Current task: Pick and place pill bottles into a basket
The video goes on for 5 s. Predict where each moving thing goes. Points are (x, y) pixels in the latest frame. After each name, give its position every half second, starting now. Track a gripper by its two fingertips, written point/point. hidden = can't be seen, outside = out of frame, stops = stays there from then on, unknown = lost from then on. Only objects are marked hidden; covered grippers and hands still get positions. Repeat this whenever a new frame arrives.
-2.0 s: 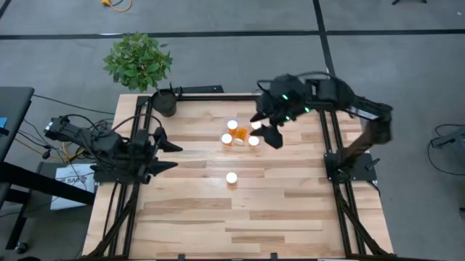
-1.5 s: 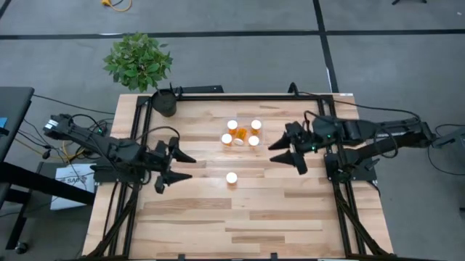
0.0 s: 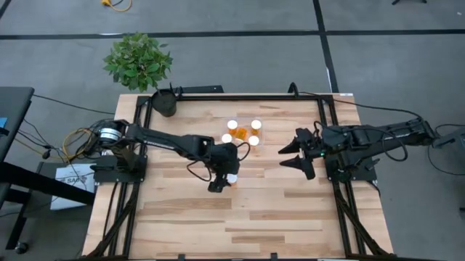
robot's left gripper: (235, 174)/(231, 186) (235, 172)/(231, 184) (235, 171)/(232, 183) (231, 167)/(229, 182) (234, 170)/(231, 186) (234, 171)/(232, 187) (234, 171)/(232, 184) (234, 173)/(232, 183) (243, 162)/(241, 173) (243, 142)/(242, 153) (237, 161)/(233, 174)

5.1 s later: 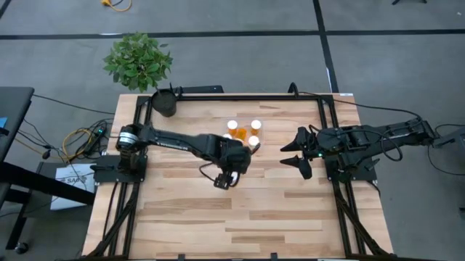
robot's left gripper: (238, 163)/(233, 177) (237, 169)/(231, 185) (236, 167)/(231, 183) (236, 167)/(232, 184) (234, 171)/(230, 187) (234, 170)/(231, 186) (234, 171)/(231, 183) (235, 169)/(233, 179) (238, 160)/(235, 170) (242, 145)/(241, 155) (241, 125)/(240, 135)
robot's right gripper: (280, 161)/(280, 151) (280, 162)/(281, 151) (281, 163)/(281, 152) (281, 165)/(282, 154) (282, 164)/(282, 154) (281, 163)/(282, 153) (281, 163)/(282, 153) (281, 163)/(282, 153) (280, 158)/(281, 148) (279, 143)/(282, 133) (281, 126)/(286, 117)

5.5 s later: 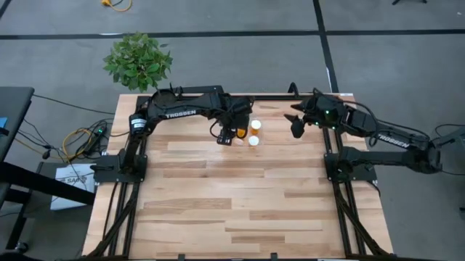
robot's left gripper: (235, 124)/(233, 134) (237, 125)/(234, 135) (235, 125)/(233, 134) (233, 128)/(230, 137) (233, 126)/(230, 138) (233, 128)/(232, 139) (241, 117)/(242, 130) (237, 129)/(240, 142) (205, 133)/(208, 145) (186, 135)/(187, 147) (182, 139)/(183, 149)
robot's right gripper: (284, 115)/(290, 106) (286, 111)/(293, 103) (287, 109)/(295, 101) (288, 109)/(295, 101) (288, 110)/(296, 103) (291, 108)/(298, 101) (286, 109)/(293, 101) (288, 110)/(294, 101) (293, 120)/(298, 111) (287, 125)/(289, 115) (288, 129)/(288, 118)

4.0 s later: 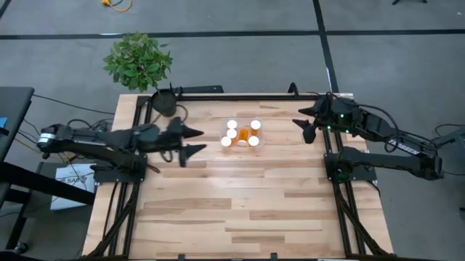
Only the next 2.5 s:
robot's left gripper: (205, 133)/(208, 145) (186, 135)/(187, 147) (182, 139)/(183, 149) (180, 137)/(181, 146) stops
robot's right gripper: (293, 120)/(298, 111) (287, 125)/(289, 115) (288, 129)/(288, 118) (296, 131)/(295, 119) (301, 129)/(302, 121) (291, 140)/(292, 133)

